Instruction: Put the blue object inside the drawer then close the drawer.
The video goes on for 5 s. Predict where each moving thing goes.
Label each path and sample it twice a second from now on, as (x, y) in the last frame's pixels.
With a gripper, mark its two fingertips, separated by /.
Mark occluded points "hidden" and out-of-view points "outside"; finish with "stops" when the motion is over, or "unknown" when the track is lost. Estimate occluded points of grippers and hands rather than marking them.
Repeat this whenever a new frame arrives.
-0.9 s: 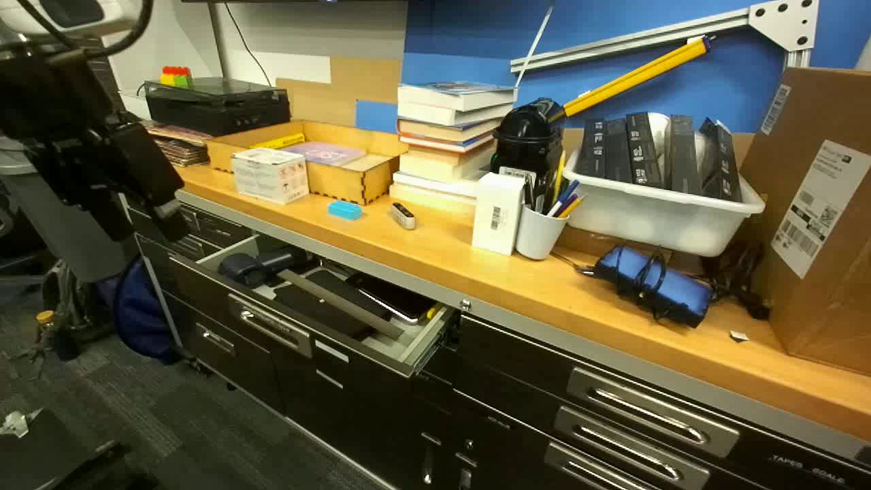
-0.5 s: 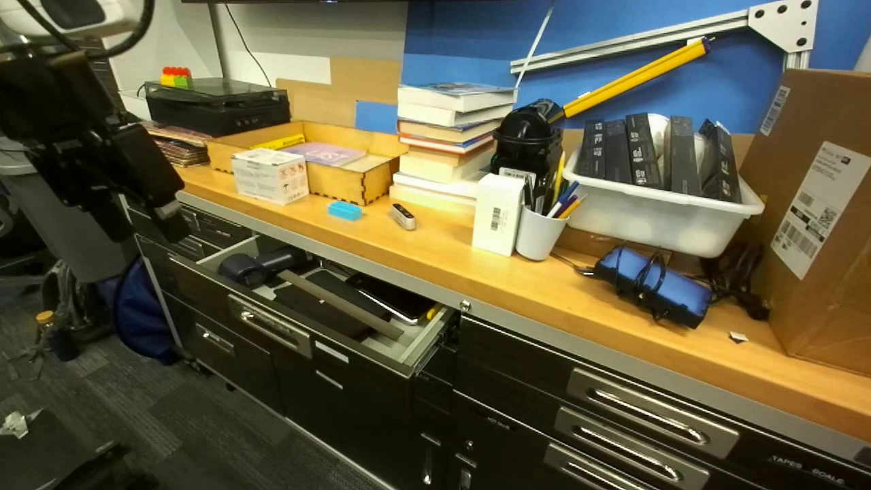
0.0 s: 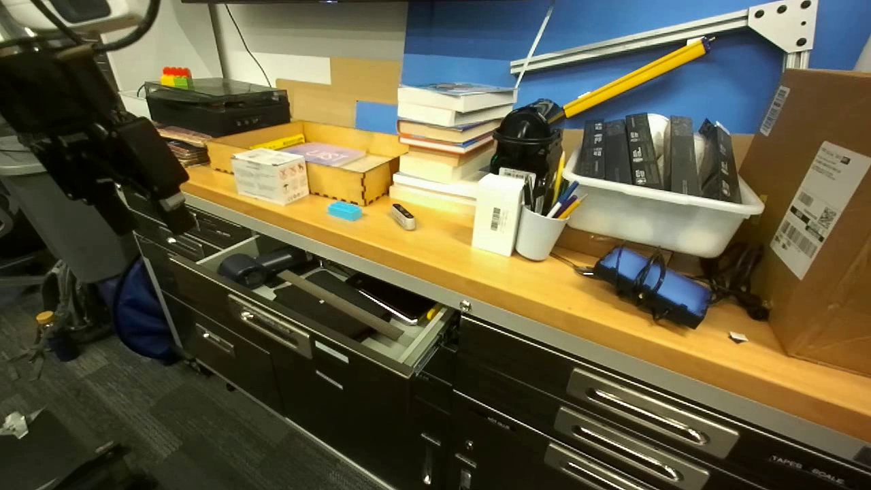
gripper: (187, 228)/(135, 230) (243, 182)/(193, 188) (288, 164)/(249, 168) (317, 183)/(285, 182) (328, 204)/(301, 198) (327, 206)/(300, 200) (334, 206)/(307, 199) (347, 208)/(318, 199) (365, 209)/(335, 202) (361, 216)/(336, 210) (350, 217)/(326, 212)

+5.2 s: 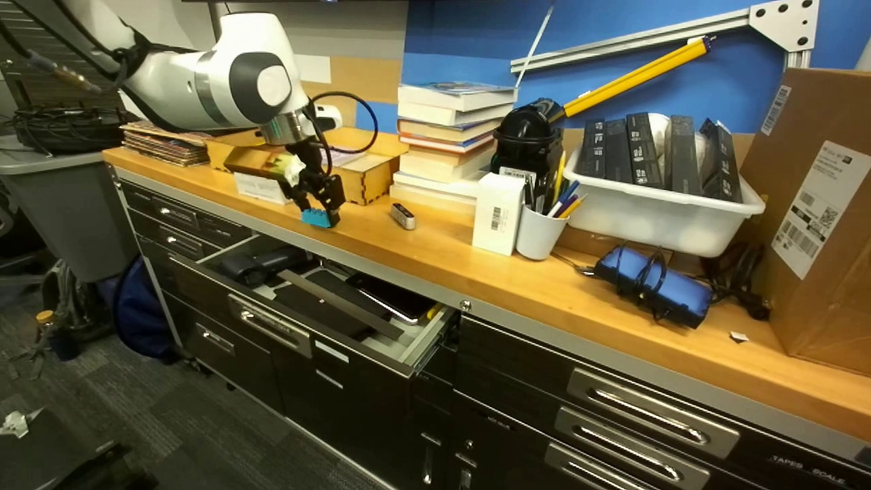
blue toy brick: (320, 218) (302, 240) (310, 267) (320, 285) (321, 287) (321, 287) (329, 282) (344, 272) hidden hidden hidden
black drawer with metal handle: (314, 309) (314, 309) (314, 309) (314, 309) (314, 309) (314, 309) (323, 305) (342, 296) (352, 290) stops
gripper: (335, 223)/(311, 218) (317, 246)/(294, 239) (327, 273)/(306, 265) (334, 289)/(312, 277) (316, 274)/(289, 261) (265, 324)/(236, 308) (290, 347)/(263, 327) (325, 316)/(300, 302) (345, 296)/(325, 284) (339, 294)/(321, 282) (311, 242)/(286, 232)

